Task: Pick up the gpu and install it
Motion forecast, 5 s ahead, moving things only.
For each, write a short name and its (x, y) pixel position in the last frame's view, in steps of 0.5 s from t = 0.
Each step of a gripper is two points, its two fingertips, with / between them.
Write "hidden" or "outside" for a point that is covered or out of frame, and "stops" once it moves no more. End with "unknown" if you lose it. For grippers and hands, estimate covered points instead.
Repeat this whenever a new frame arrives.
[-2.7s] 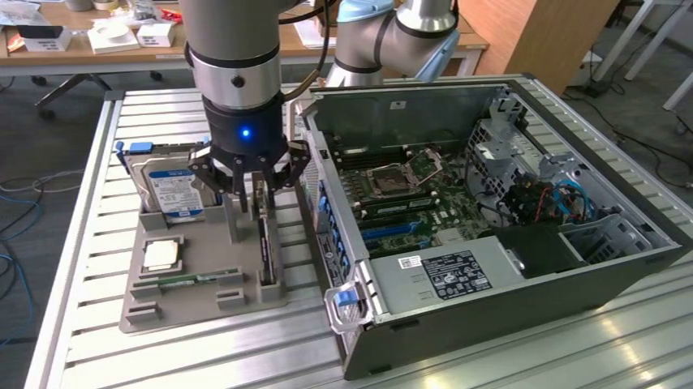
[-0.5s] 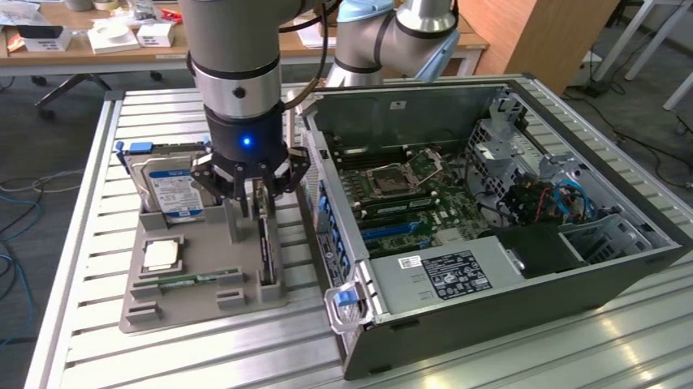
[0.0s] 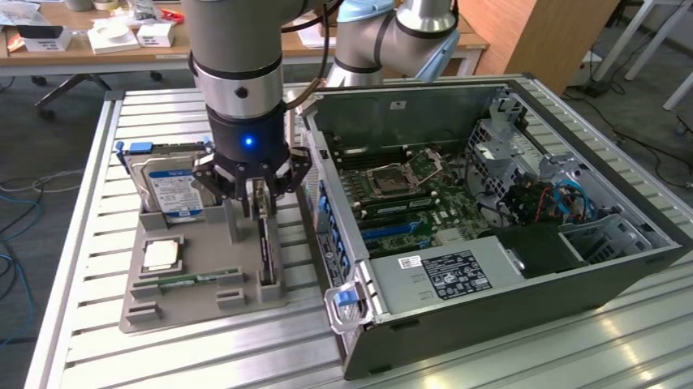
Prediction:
gripper: (271, 212)/(247, 214) (272, 212)/(248, 214) (272, 213)/(248, 215) (272, 215)/(249, 218) (272, 218)/(249, 221) (273, 220)/(249, 223) (273, 222)/(249, 224) (273, 224)/(250, 226) (273, 225)/(250, 227) stops

